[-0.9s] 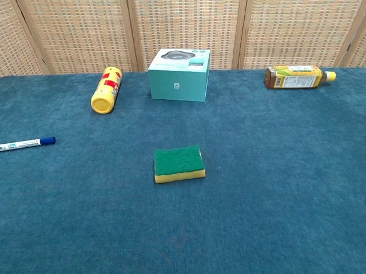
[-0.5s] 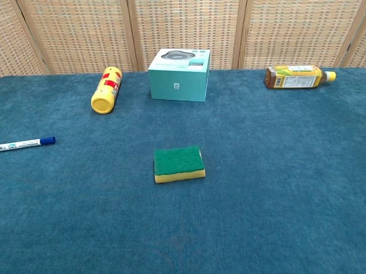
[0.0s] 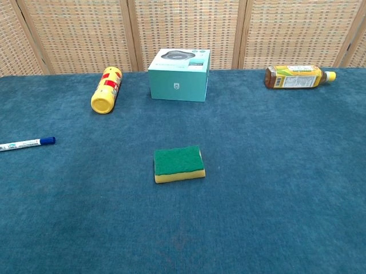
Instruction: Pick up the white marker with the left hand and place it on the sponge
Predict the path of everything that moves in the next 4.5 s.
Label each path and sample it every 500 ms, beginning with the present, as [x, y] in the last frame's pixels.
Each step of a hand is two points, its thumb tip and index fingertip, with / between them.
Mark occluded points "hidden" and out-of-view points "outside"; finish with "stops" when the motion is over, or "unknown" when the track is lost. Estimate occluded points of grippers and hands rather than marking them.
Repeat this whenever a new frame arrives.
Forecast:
white marker with blue cap: [24, 144] [24, 144] [24, 144] [24, 145] [29, 139] [58, 126] [123, 115] [167, 132] [172, 146] [172, 148]
left robot hand: outside [3, 135]/[11, 130] [17, 142]/[25, 137] [25, 147]/[30, 140] [33, 142]/[36, 136] [62, 129]/[66, 122] [126, 119]/[129, 112] [171, 136]/[172, 129] [177, 145]/[181, 126] [154, 117]/[158, 77]

